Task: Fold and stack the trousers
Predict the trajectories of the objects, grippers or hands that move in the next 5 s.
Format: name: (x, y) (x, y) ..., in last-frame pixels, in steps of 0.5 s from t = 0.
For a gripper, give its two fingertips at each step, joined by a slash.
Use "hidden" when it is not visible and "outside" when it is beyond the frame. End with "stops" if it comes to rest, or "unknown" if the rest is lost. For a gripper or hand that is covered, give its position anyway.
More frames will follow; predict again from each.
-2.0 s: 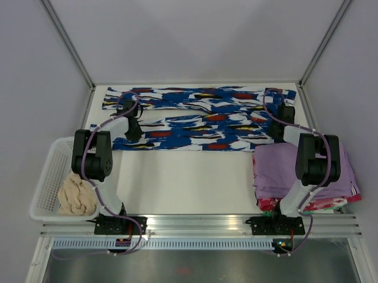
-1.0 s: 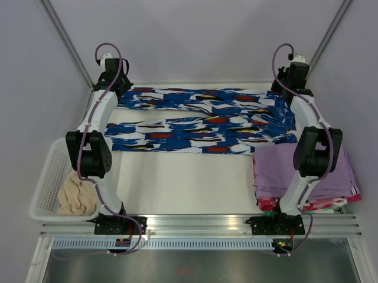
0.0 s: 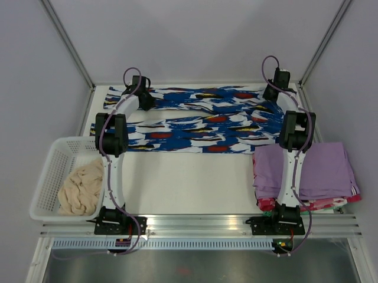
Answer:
robot's left gripper: (155, 106)/(155, 106) (161, 108)/(161, 108) (157, 118)/(157, 118) (154, 113)/(154, 113) (149, 107)/(149, 107) (151, 104)/(151, 104) (150, 102)/(150, 102) (151, 96)/(151, 96) (134, 84)/(145, 72) (96, 115)/(108, 100) (102, 127)/(112, 113)
robot's right gripper: (266, 97)/(266, 97) (265, 94)/(265, 94) (256, 95)/(264, 97) (261, 100)/(277, 105) (265, 99)/(279, 107) (264, 98)/(279, 104) (259, 93)/(274, 99) (257, 93)/(272, 99) (267, 74)/(285, 80) (267, 111)/(284, 120) (271, 125)/(288, 136)

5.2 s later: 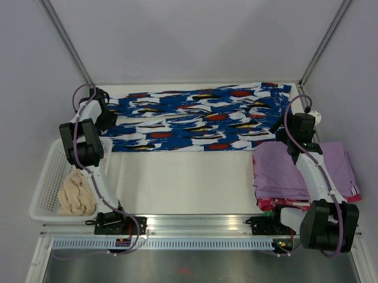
blue patterned trousers: (200, 120) (200, 120) (200, 120) (200, 120) (200, 120) (200, 119) (200, 118) (200, 117) (199, 113) (197, 113) (197, 111)
robot's left gripper: (103, 140)/(113, 126) (101, 141)/(110, 126) (104, 141)/(113, 128) (108, 141)/(110, 138) (109, 139)/(109, 139) (109, 138)/(109, 138) (109, 138)/(109, 138) (105, 129)/(105, 129) (100, 115)/(100, 115) (90, 114)/(90, 114) (91, 112)/(91, 112)
robot's right gripper: (273, 127)/(289, 138) (275, 128)/(290, 140) (276, 128)/(290, 141) (278, 123)/(292, 136) (282, 125)/(295, 138) (281, 132)/(294, 145) (285, 137)/(289, 140) (288, 126)/(288, 126) (289, 113)/(290, 114) (299, 113)/(299, 113) (291, 111)/(292, 112)

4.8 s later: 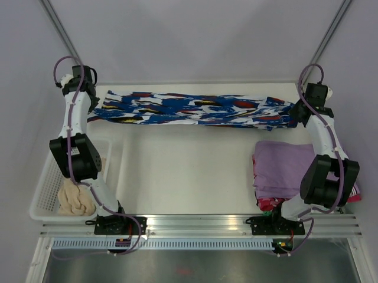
robot's left gripper: (89, 111)/(89, 111) (96, 119)/(96, 119) (100, 105)/(100, 105) (103, 106)/(103, 106) (99, 103)/(106, 90) (97, 121)/(105, 106) (111, 131)/(116, 119) (119, 127)/(122, 117) (119, 120)/(121, 113) (120, 116)/(120, 116) (111, 105)/(111, 105)
robot's right gripper: (293, 114)/(294, 115) (289, 103)/(290, 104) (284, 102)/(285, 102) (280, 97)/(281, 97) (275, 81)/(286, 90) (273, 75)/(286, 84) (267, 79)/(279, 88) (266, 82)/(278, 90) (266, 82)/(278, 90) (265, 84)/(278, 92) (263, 84)/(276, 92)

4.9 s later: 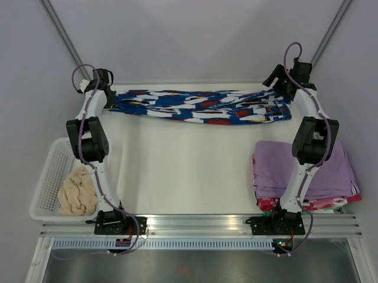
robot's left gripper: (112, 103)/(112, 103) (110, 109)/(112, 105) (112, 120)/(116, 113) (108, 128)/(110, 122) (99, 118)/(101, 111) (100, 118)/(101, 111) (101, 119)/(102, 111) (101, 114)/(101, 114) (94, 102)/(94, 102) (95, 85)/(95, 85) (99, 90)/(99, 90)
robot's right gripper: (264, 84)/(277, 92) (263, 84)/(276, 92) (262, 84)/(275, 92) (261, 85)/(274, 93) (258, 86)/(271, 94) (258, 86)/(271, 94) (258, 86)/(271, 94) (257, 87)/(270, 95) (254, 89)/(267, 97) (253, 89)/(266, 97) (255, 85)/(267, 94)

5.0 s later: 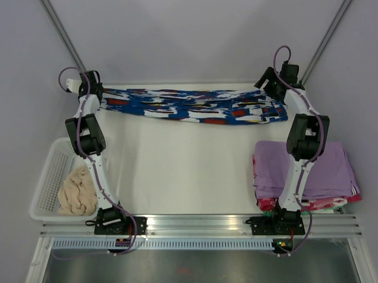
blue patterned trousers: (194, 105) (194, 103) (195, 102) (195, 102) (195, 102) (195, 102) (195, 102) (195, 106) (195, 114) (197, 120) (198, 121)
robot's left gripper: (98, 89)/(98, 89) (100, 90)/(100, 88) (102, 91)/(103, 79) (103, 101)/(107, 85) (112, 100)/(116, 86) (137, 85)/(137, 85) (142, 90)/(142, 90) (142, 98)/(142, 98) (137, 110)/(137, 110) (131, 113)/(132, 112) (116, 125)/(118, 118)
robot's right gripper: (255, 86)/(268, 95) (252, 84)/(263, 93) (253, 69)/(261, 79) (251, 72)/(260, 82) (255, 75)/(260, 79) (240, 83)/(240, 83) (242, 91)/(242, 91) (242, 97)/(242, 97) (249, 109)/(249, 109) (252, 115)/(252, 115) (227, 107)/(227, 107)

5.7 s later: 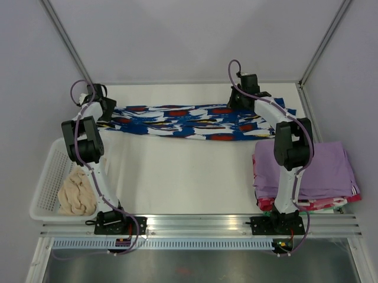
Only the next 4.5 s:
robot's left gripper: (111, 118)/(115, 107) (108, 118)/(115, 104) (93, 111)/(100, 96) (96, 114)/(101, 103) (93, 114)/(96, 105) (91, 106)/(91, 106) (90, 100)/(90, 100) (88, 96)/(90, 84) (93, 118)/(96, 103) (88, 112)/(89, 100)
robot's right gripper: (227, 106)/(227, 106) (227, 108)/(227, 108) (227, 109)/(227, 109) (227, 110)/(227, 110) (227, 109)/(227, 109) (226, 109)/(226, 109) (225, 109)/(225, 109) (211, 101)/(212, 101) (182, 100)/(194, 97) (176, 109)/(188, 104)

